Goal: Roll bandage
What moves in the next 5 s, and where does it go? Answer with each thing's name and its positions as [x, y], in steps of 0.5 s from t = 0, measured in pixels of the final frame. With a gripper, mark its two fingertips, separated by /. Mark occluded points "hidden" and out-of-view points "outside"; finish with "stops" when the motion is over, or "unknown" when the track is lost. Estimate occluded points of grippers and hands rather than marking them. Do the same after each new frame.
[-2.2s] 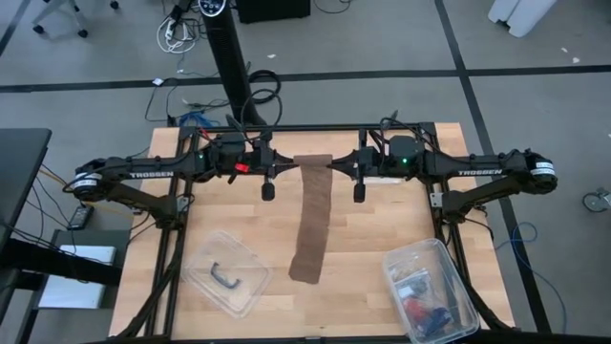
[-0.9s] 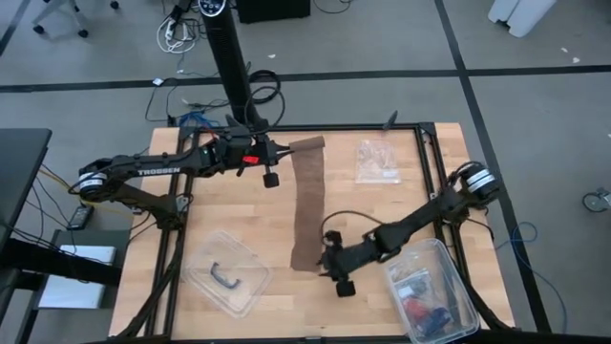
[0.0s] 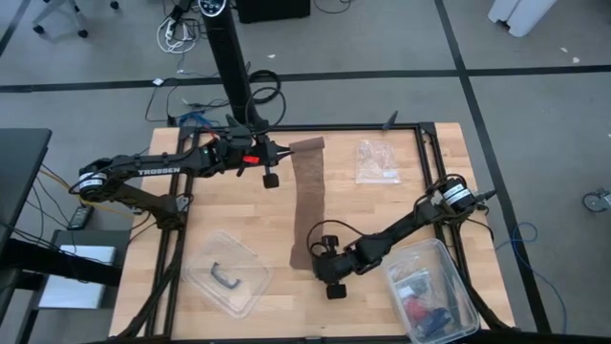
brown bandage: [308, 202] [307, 209] [305, 212] [303, 208] [299, 195] [296, 180] [300, 170] [306, 166] [308, 168] [309, 181] [312, 202]
robot's left gripper: [293, 152]/[293, 152] [293, 152]/[293, 152] [291, 152]/[291, 152] [289, 168]/[290, 168] [287, 189]/[287, 189] [286, 200]/[286, 200] [287, 215]/[287, 215] [286, 227]/[286, 227] [282, 245]/[282, 245] [288, 265]/[288, 265] [285, 284]/[285, 284]
robot's right gripper: [319, 271]/[318, 265] [315, 285]/[315, 285] [308, 282]/[308, 282] [309, 243]/[309, 243] [311, 183]/[311, 183] [315, 141]/[315, 141] [319, 120]/[319, 120] [334, 92]/[334, 92] [332, 67]/[332, 67] [320, 66]/[320, 66] [323, 88]/[323, 88]

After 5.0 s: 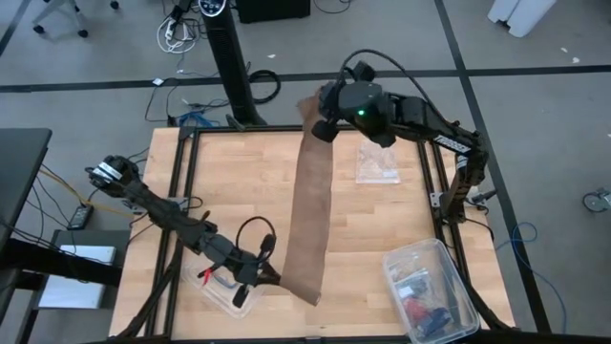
brown bandage: [312, 204] [309, 222] [299, 235] [283, 260] [278, 276] [281, 257] [281, 227] [283, 206] [289, 213] [287, 204] [287, 205]
robot's left gripper: [285, 286]/[285, 286] [280, 295]/[280, 295] [266, 283]/[266, 283] [263, 281]/[263, 281] [266, 277]/[266, 277] [270, 242]/[270, 242] [260, 208]/[260, 208] [259, 203]/[259, 203] [261, 198]/[261, 198] stops
robot's right gripper: [323, 89]/[323, 89] [325, 112]/[325, 112] [325, 141]/[325, 141] [319, 151]/[321, 144] [323, 157]/[327, 144] [331, 190]/[335, 178] [327, 217]/[328, 204] [330, 224]/[332, 208] [322, 243]/[323, 226] [314, 245]/[316, 228] [310, 234]/[313, 221]

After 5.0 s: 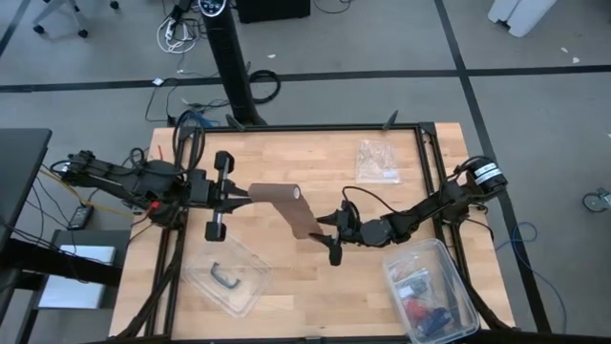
brown bandage: [287, 205] [287, 207] [287, 209] [286, 211] [285, 212] [276, 209] [273, 208] [284, 202] [298, 195] [306, 192] [309, 192]
clear plastic box of supplies: [431, 291] [431, 291] [430, 293] [428, 295] [426, 298] [419, 298] stops
robot's left gripper: [260, 198]/[260, 198] [260, 195]/[260, 195] [252, 181]/[252, 181] [255, 160]/[255, 160] [253, 151]/[253, 151] [240, 152]/[240, 152] [226, 152]/[226, 152] [243, 166]/[243, 166] [266, 202]/[266, 202] [275, 233]/[275, 233] [276, 257]/[276, 257]
robot's right gripper: [310, 234]/[313, 221] [311, 234]/[311, 233] [316, 253]/[316, 253] [311, 271]/[311, 271] [306, 282]/[306, 282] [304, 278]/[304, 278] [309, 274]/[309, 274] [320, 242]/[320, 242] [325, 186]/[325, 186] [326, 145]/[326, 145] [320, 120]/[320, 120]

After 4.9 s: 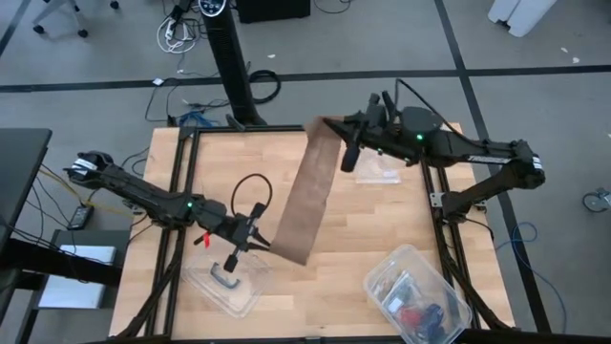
brown bandage: [309, 190] [305, 202] [313, 189] [318, 177] [323, 166] [319, 159] [312, 154] [303, 154] [291, 161] [279, 169] [268, 169]
robot's left gripper: [274, 252]/[274, 253] [273, 270]/[273, 270] [282, 260]/[282, 260] [286, 244]/[286, 244] [290, 221]/[290, 221] [289, 199]/[289, 199] [274, 159]/[274, 159] [266, 143]/[266, 143] [249, 138]/[249, 138] [243, 142]/[243, 142] [245, 150]/[245, 150]
robot's right gripper: [325, 119]/[325, 119] [312, 118]/[312, 118] [322, 103]/[322, 103] [334, 96]/[334, 96] [335, 105]/[335, 105] [348, 116]/[348, 116] [355, 140]/[355, 140] [324, 191]/[324, 191] [305, 236]/[305, 236] [310, 239]/[310, 239] [315, 236]/[318, 225]

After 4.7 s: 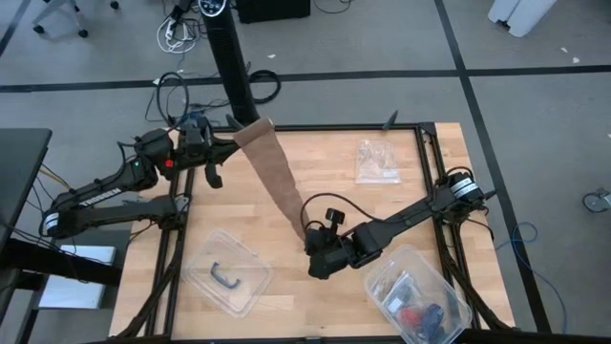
brown bandage: [274, 172] [264, 166] [263, 183] [270, 201] [274, 200] [276, 195] [276, 192] [273, 191] [264, 189] [264, 188] [268, 186]
robot's left gripper: [244, 144]/[244, 144] [246, 159]/[246, 159] [244, 177]/[244, 177] [248, 182]/[248, 182] [253, 180]/[253, 181] [254, 179]/[254, 179] [250, 179]/[250, 179] [238, 179]/[238, 179] [217, 175]/[217, 175] [230, 168]/[230, 168] [232, 165]/[232, 165]
robot's right gripper: [311, 238]/[312, 236] [317, 218]/[322, 203] [292, 191]/[294, 177] [284, 191]/[283, 174] [284, 190]/[283, 175] [279, 189]/[279, 184] [278, 196]/[278, 196] [281, 200]/[281, 200] [282, 207]/[282, 207] [280, 206]/[280, 206] [278, 201]/[278, 199]

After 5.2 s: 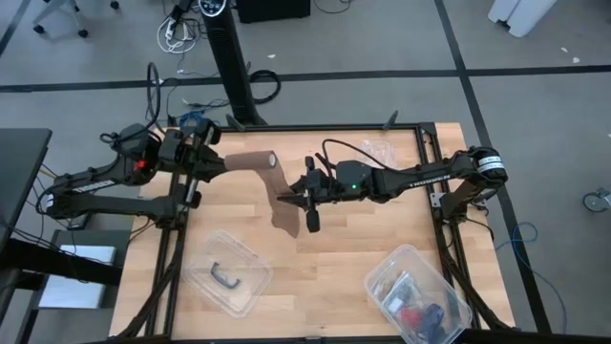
brown bandage: [268, 184] [268, 179] [266, 172] [270, 175] [276, 181] [279, 174] [283, 184] [287, 199] [288, 198] [287, 192] [287, 190]
robot's left gripper: [233, 166]/[233, 166] [235, 167]/[235, 167] [236, 169]/[236, 169] [238, 171]/[238, 171] [240, 171]/[240, 171] [243, 176]/[243, 176] [259, 190]/[259, 190] [261, 189]/[261, 189] [257, 181]/[257, 181] stops
robot's right gripper: [278, 198]/[278, 193] [277, 195]/[278, 182] [278, 181]/[281, 168] [280, 188]/[280, 187] [283, 187]/[287, 174] [289, 181]/[300, 161] [289, 186]/[300, 166] [296, 208]/[304, 186] [314, 245]/[317, 227] [314, 227]/[319, 213] [312, 227]/[315, 217]

